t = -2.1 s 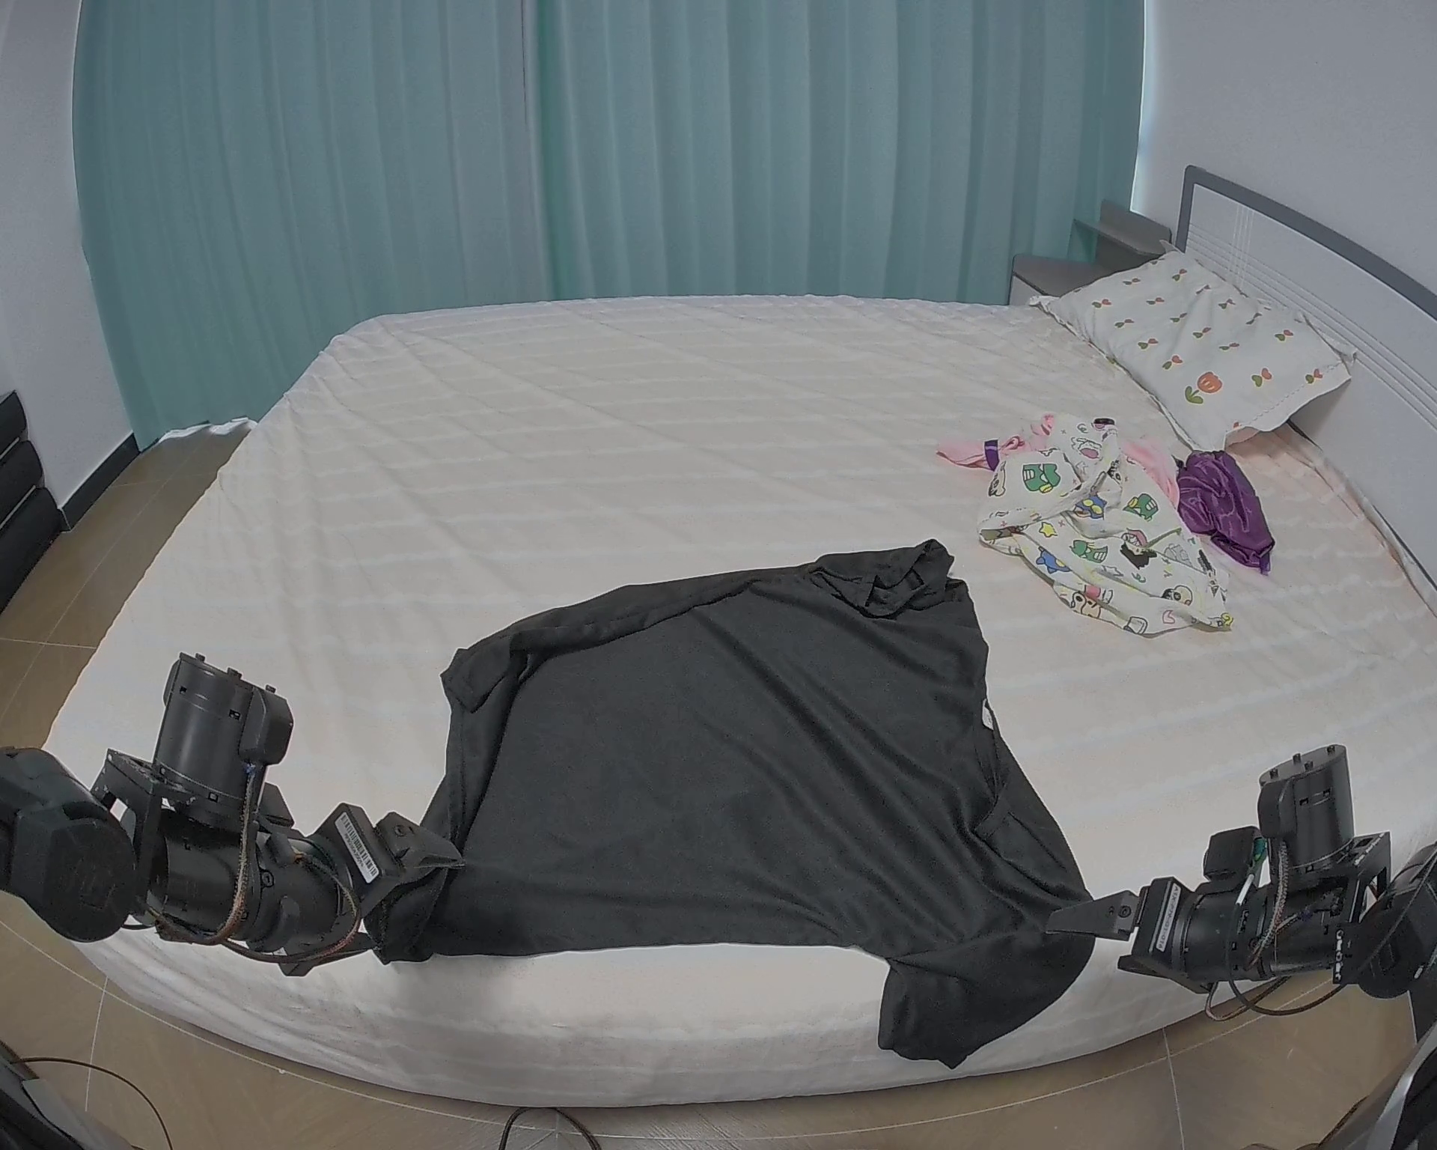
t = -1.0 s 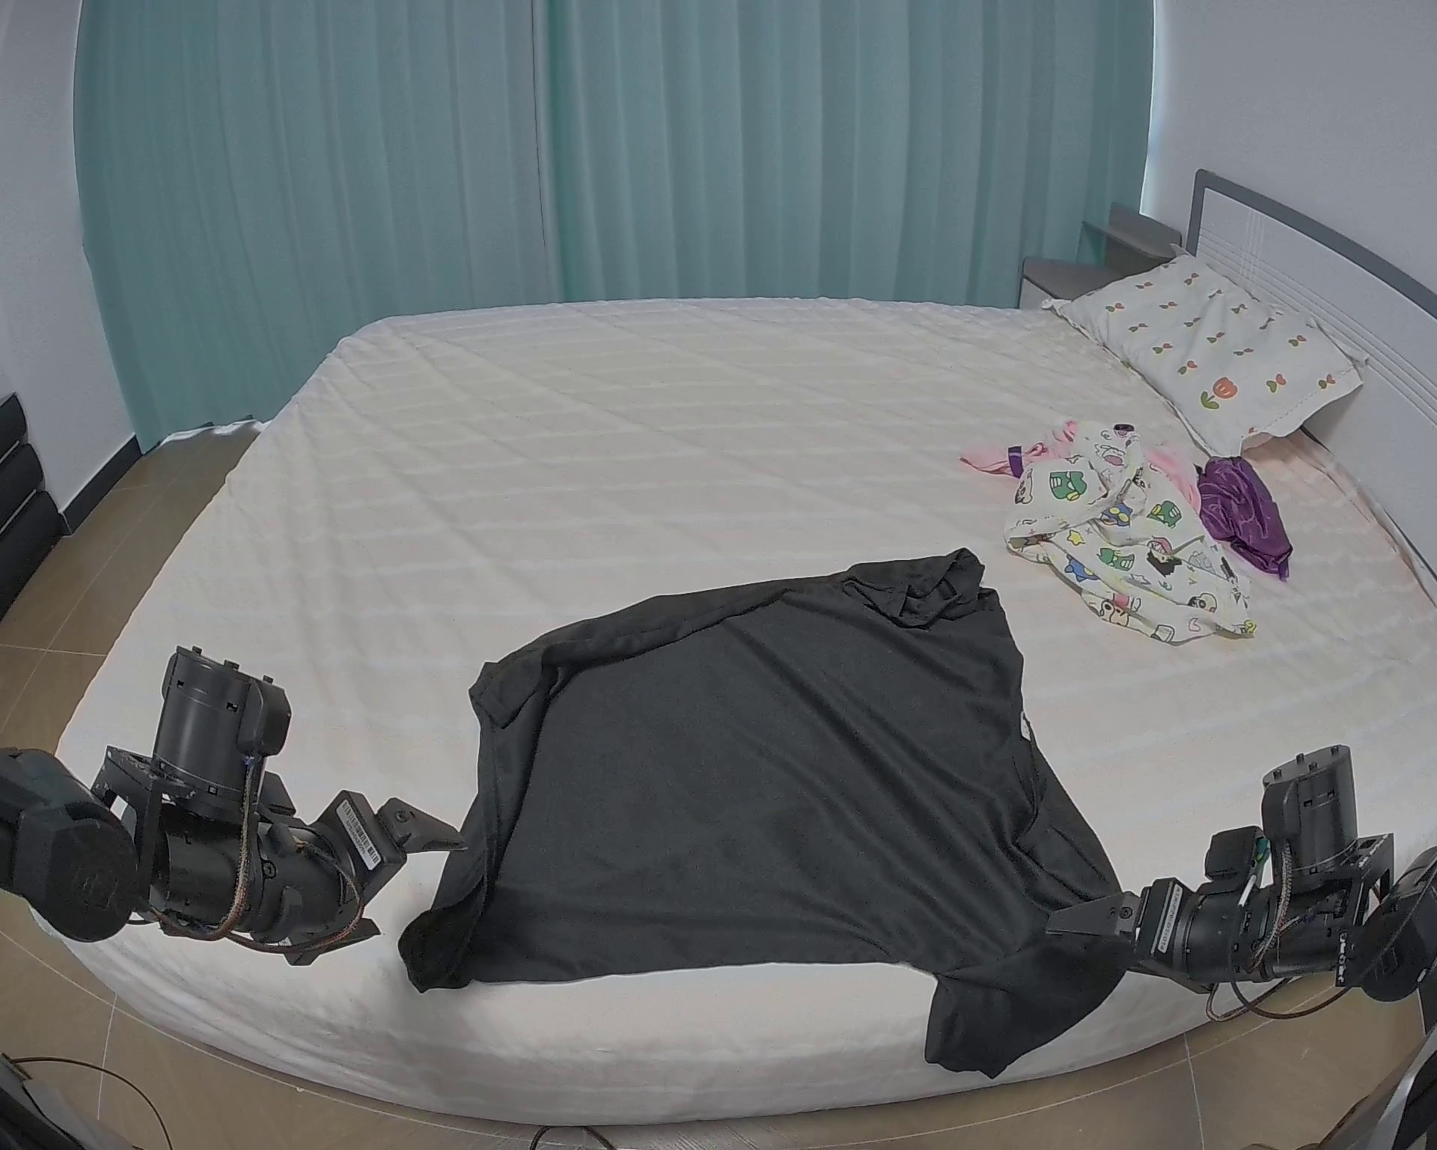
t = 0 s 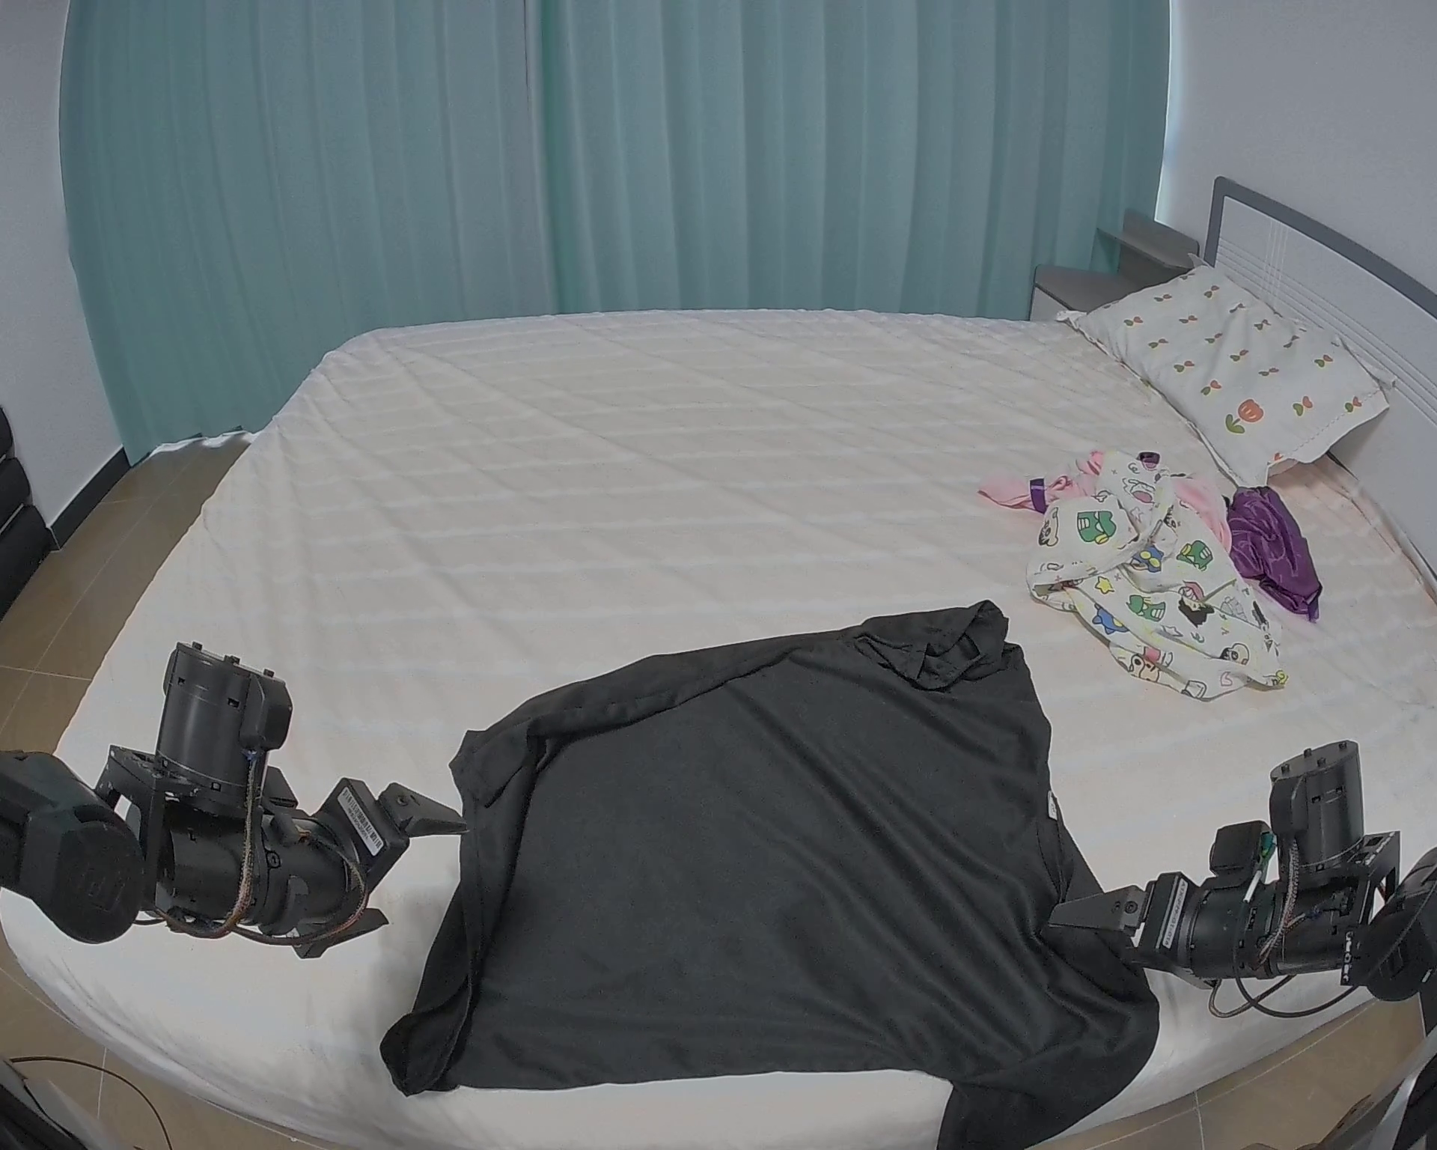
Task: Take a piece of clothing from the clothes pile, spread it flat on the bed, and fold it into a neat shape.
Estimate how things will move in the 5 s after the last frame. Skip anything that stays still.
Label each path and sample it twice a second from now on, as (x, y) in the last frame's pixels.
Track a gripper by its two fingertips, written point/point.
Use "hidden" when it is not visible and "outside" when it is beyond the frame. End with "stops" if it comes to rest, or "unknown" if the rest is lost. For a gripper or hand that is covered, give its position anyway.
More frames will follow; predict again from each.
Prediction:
black T-shirt: (793, 883) (794, 905) (795, 914) (795, 914) (793, 914) (757, 907) stops
robot's left gripper: (385, 916)/(462, 826) (392, 894)/(470, 803) (432, 830)/(511, 744) (448, 823)/(526, 744) (470, 801)/(517, 752) (427, 696)/(432, 690) (430, 682)/(439, 671) (375, 706)/(438, 625) (355, 807)/(423, 715) (361, 837)/(422, 737) (360, 841)/(421, 741)
robot's right gripper: (1058, 910)/(1125, 948) (1059, 907)/(1126, 945) (1062, 903)/(1128, 942) (1063, 901)/(1128, 940) (1064, 900)/(1129, 940) (1063, 901)/(1128, 941) (1065, 893)/(1129, 936) (1050, 782)/(1107, 848) (963, 619)/(1020, 701) (885, 651)/(949, 720) (910, 618)/(972, 690)

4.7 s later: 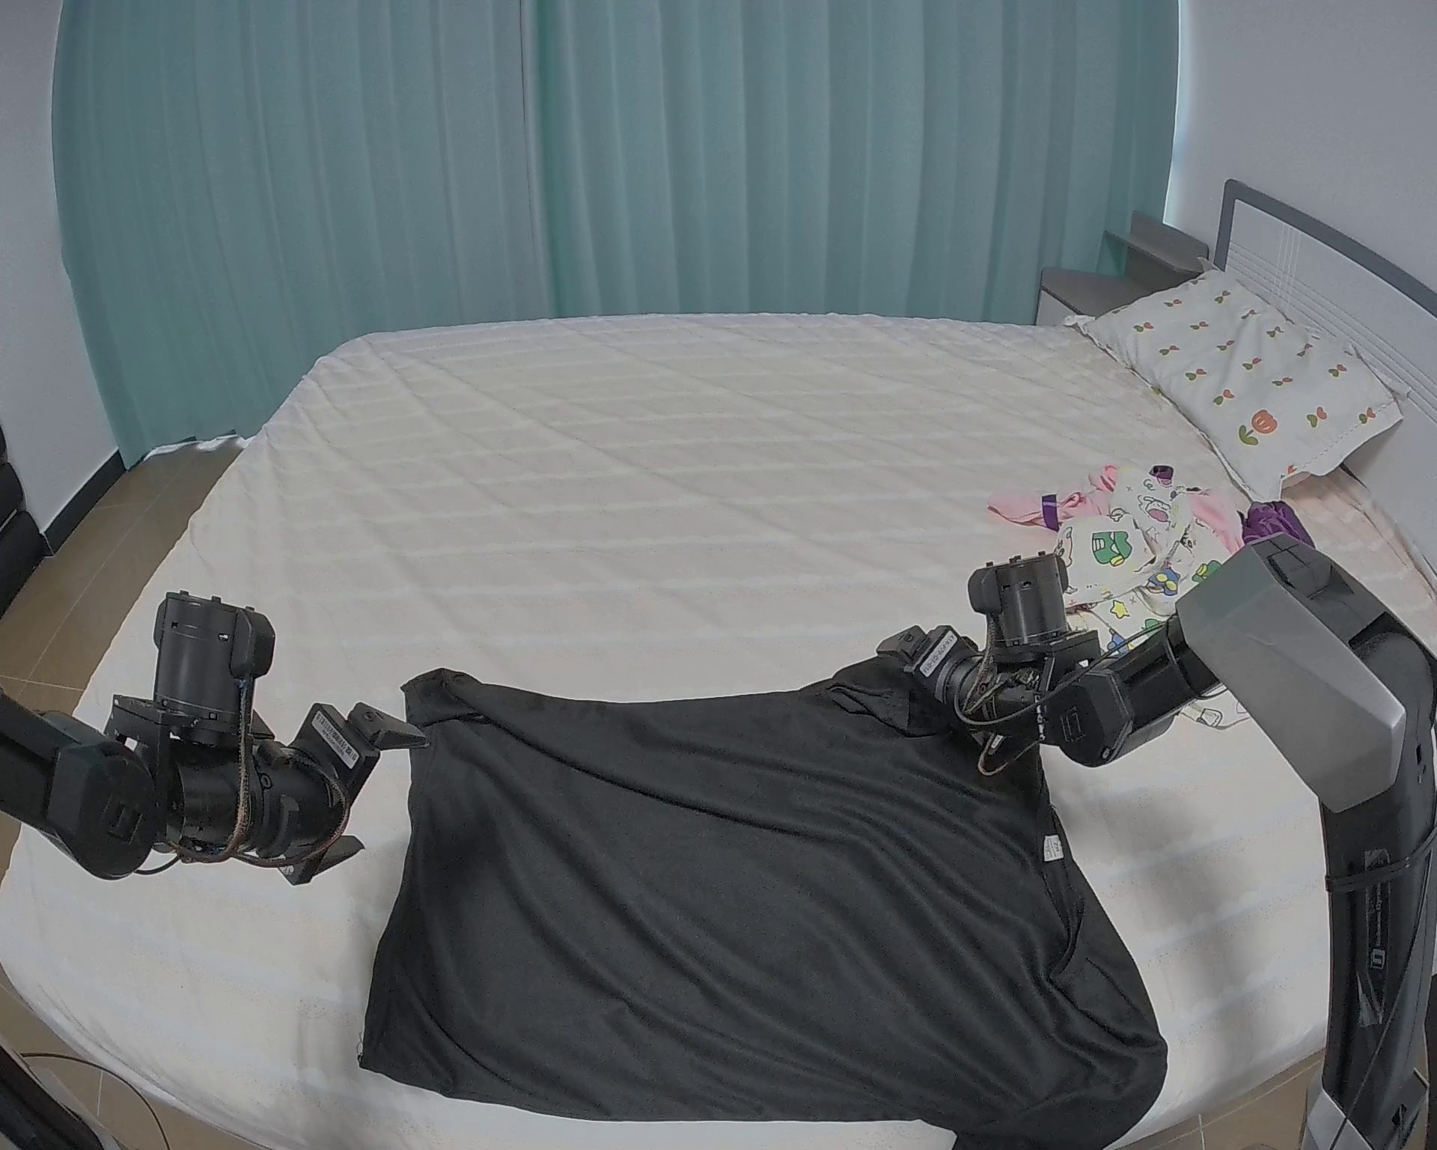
robot's left gripper: (361, 842)/(422, 742) (360, 841)/(421, 741) (360, 842)/(421, 742) (361, 843)/(422, 744) (360, 844)/(421, 744) (361, 844)/(422, 745) (362, 846)/(423, 747) (365, 852)/(428, 755) (367, 854)/(429, 757) (357, 738)/(417, 646) (376, 692)/(437, 616)
robot's right gripper: (893, 642)/(955, 711) (911, 623)/(974, 696) (892, 635)/(956, 706) (895, 512)/(946, 586) (910, 532)/(963, 599) (941, 565)/(999, 624) (934, 586)/(974, 622) (961, 546)/(964, 549) (935, 534)/(979, 575) (959, 563)/(1018, 614) (972, 601)/(1033, 652)

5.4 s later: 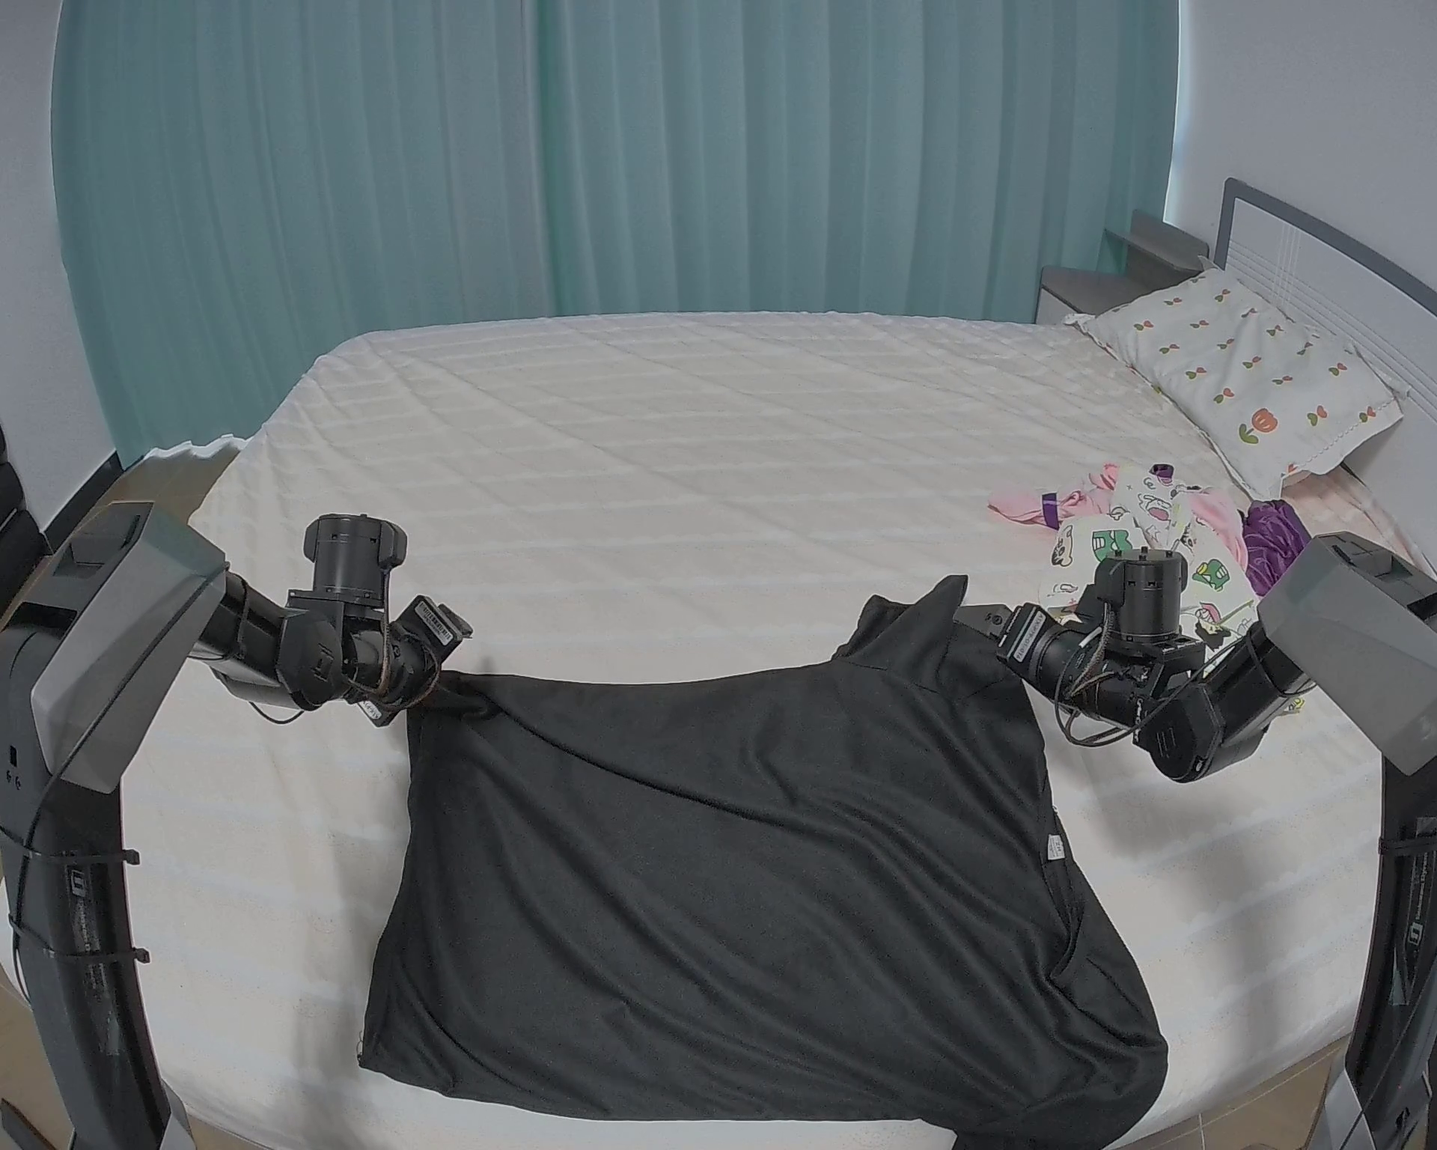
black T-shirt: (761, 889) (757, 885) (757, 885) (757, 885) (757, 881) (763, 867) (770, 856) (768, 858) (763, 869) (752, 864) (748, 855)
robot's left gripper: (418, 692)/(471, 634) (420, 650)/(424, 646) (427, 651)/(431, 647) (430, 655)/(434, 651) (426, 653)/(430, 649) (420, 631)/(423, 627) (425, 637)/(429, 634) (425, 640)/(429, 636) (404, 669)/(453, 611) (381, 631)/(437, 556) (383, 556)/(437, 475)
robot's right gripper: (964, 607)/(1026, 659) (958, 600)/(1018, 650) (939, 607)/(1001, 645) (939, 610)/(1000, 647) (982, 615)/(989, 619) (1026, 576)/(1029, 579) (1018, 541)/(1021, 544) (1021, 534)/(1024, 537) (986, 549)/(1040, 592) (1007, 576)/(1067, 625) (1031, 587)/(1094, 640)

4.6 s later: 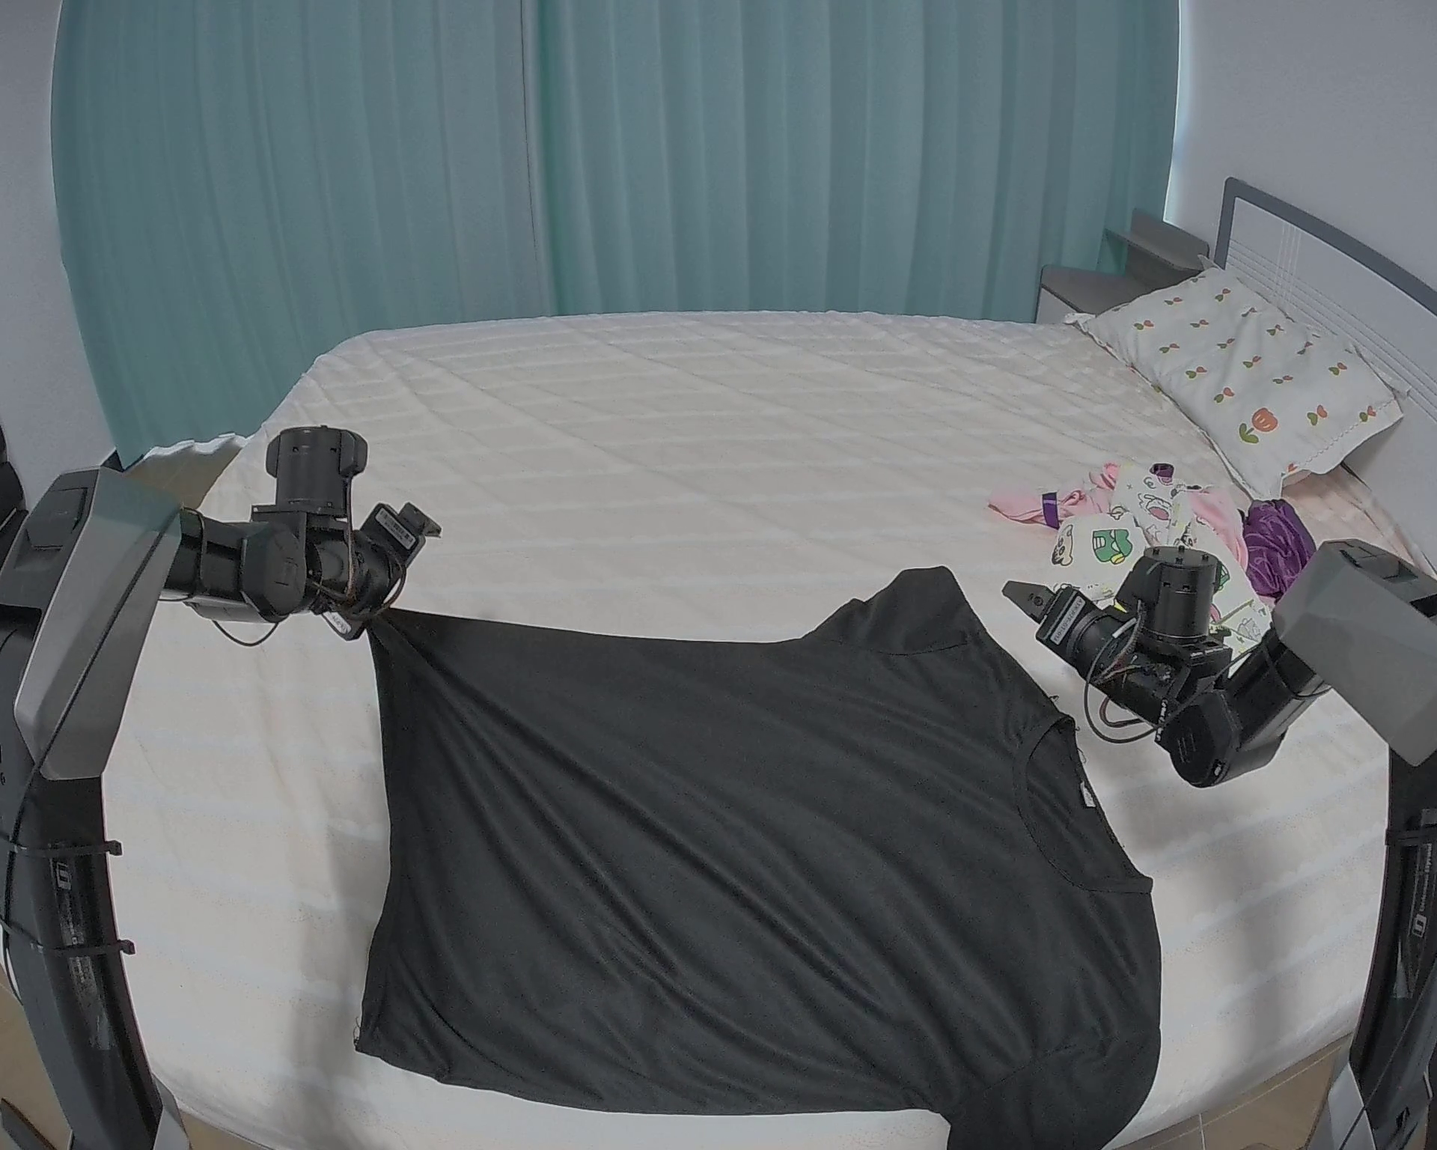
black T-shirt: (750, 862) (748, 854) (752, 860) (752, 861) (752, 862) (752, 862) (753, 853) (755, 805) (759, 760) stops
robot's left gripper: (377, 612)/(433, 534) (393, 569)/(448, 489) (411, 598)/(467, 519) (413, 608)/(470, 529) (373, 615)/(450, 568) (362, 631)/(437, 573) (343, 748)/(416, 674) (349, 889)/(417, 811) (373, 887)/(442, 812) (409, 878)/(421, 865) (380, 936)/(385, 932)
robot's right gripper: (1013, 580)/(1073, 630) (1031, 589)/(1094, 643) (995, 626)/(1061, 675) (921, 698)/(1002, 727) (902, 744)/(986, 764) (913, 696)/(992, 731) (981, 673)/(1051, 732) (1075, 750)/(1124, 820) (1085, 769)/(1132, 838) (1084, 773)/(1132, 842) (1080, 798)/(1132, 862)

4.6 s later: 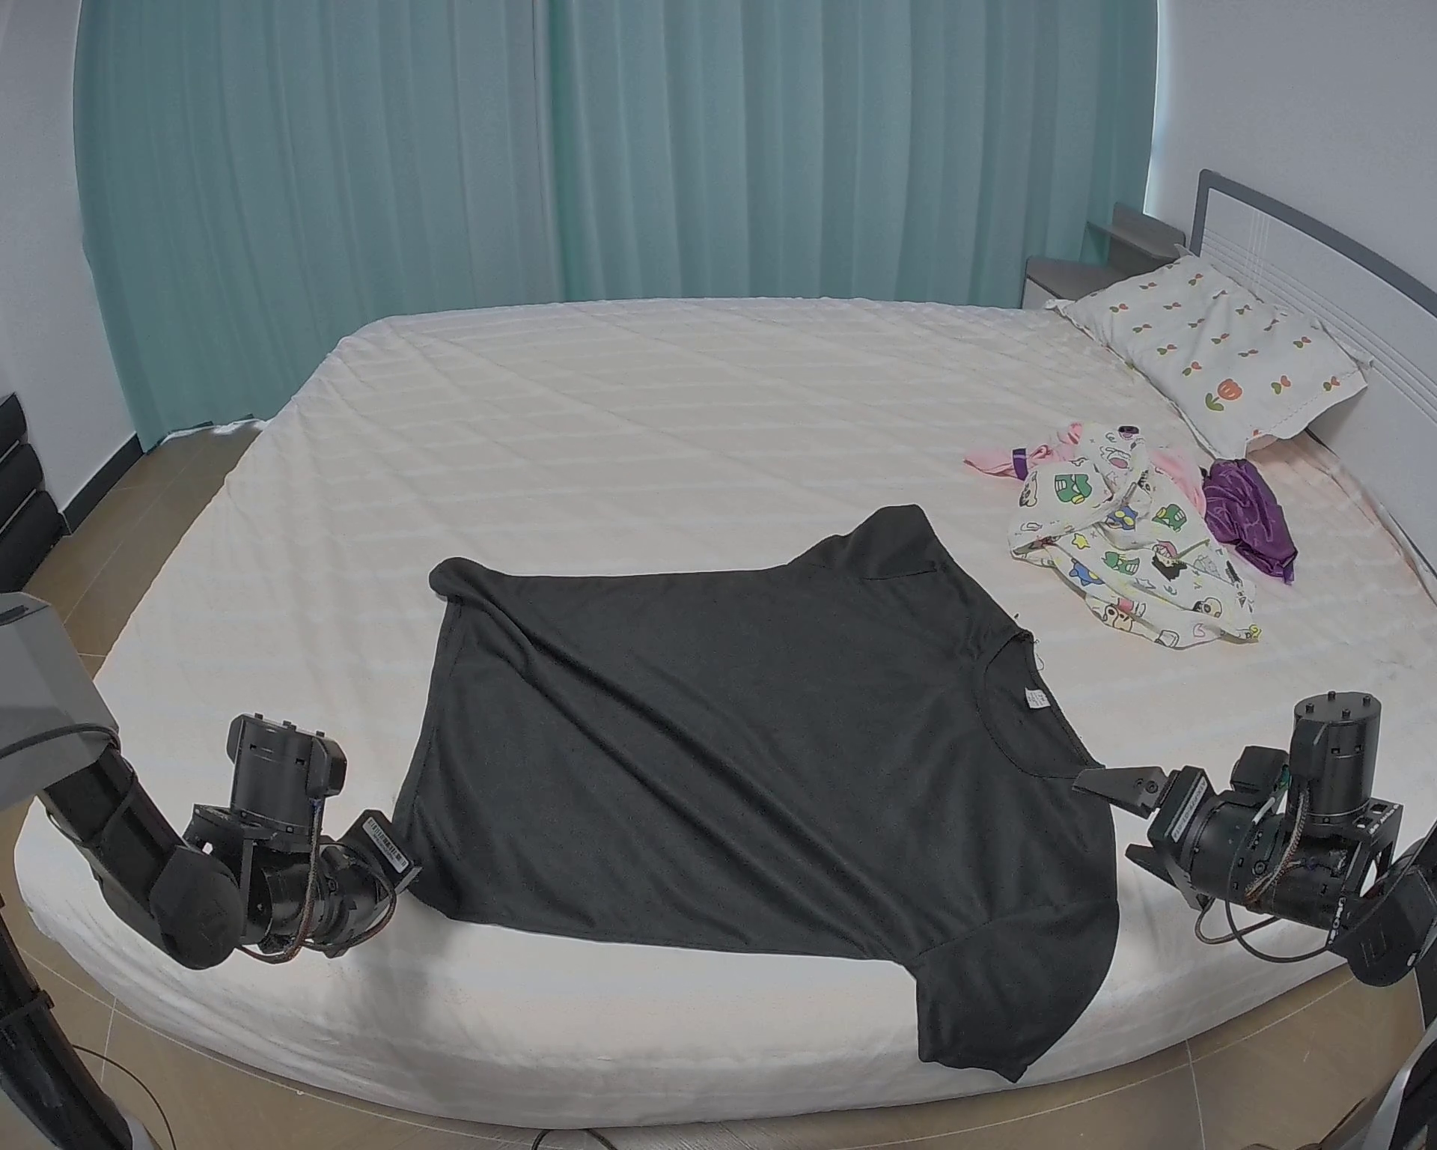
robot's left gripper: (410, 880)/(414, 875) (371, 942)/(376, 938) (333, 963)/(338, 960) (338, 984)/(343, 981) (350, 987)/(355, 984) (363, 966)/(367, 962) (376, 964)/(380, 961) stops
robot's right gripper: (1085, 774)/(1132, 843) (1078, 807)/(1132, 868) (1075, 838)/(1134, 893) (1069, 839)/(1125, 896) (1070, 823)/(1110, 866) (1089, 774)/(1091, 777) (1071, 731)/(1111, 790) (1068, 844)/(1114, 897) (1023, 938)/(1081, 975) (1020, 970)/(1083, 1004) (1010, 980)/(1068, 1008)

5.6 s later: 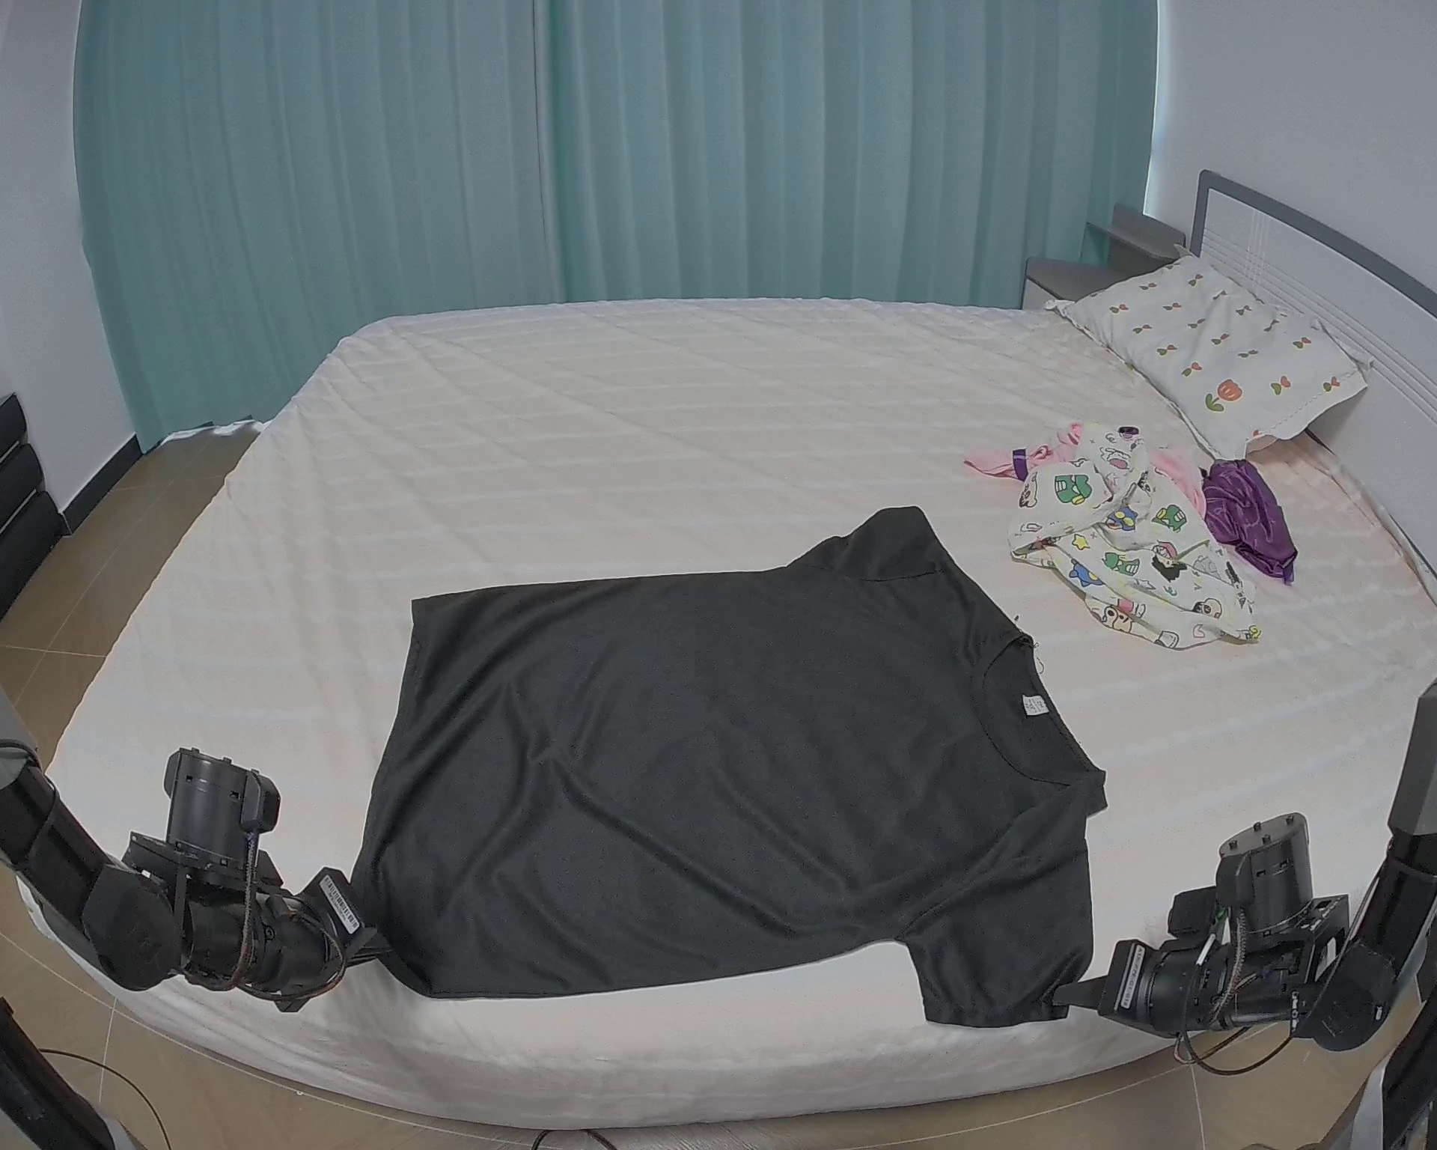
black T-shirt: (741, 773) (743, 764) (746, 743) (744, 741) (740, 752) (736, 764) (732, 777) (730, 780) (731, 761) (735, 743) (738, 735)
robot's left gripper: (382, 949)/(387, 945) (357, 877)/(361, 872) (321, 822)/(324, 817) (313, 850)/(317, 844) (311, 903)/(316, 899) (306, 942)/(310, 938) (298, 971)/(303, 968) (296, 986)/(301, 983) (291, 900)/(296, 896) (310, 864)/(315, 860) (338, 801)/(342, 796)
robot's right gripper: (1060, 990)/(1063, 992) (1102, 917)/(1104, 919) (1152, 835)/(1155, 838) (1173, 826)/(1175, 829) (1173, 875)/(1174, 877) (1170, 906)/(1173, 907) (1174, 926)/(1177, 926) (1184, 942)/(1187, 942) (1195, 839)/(1197, 841) (1175, 723)/(1177, 725) (1129, 663)/(1131, 665)

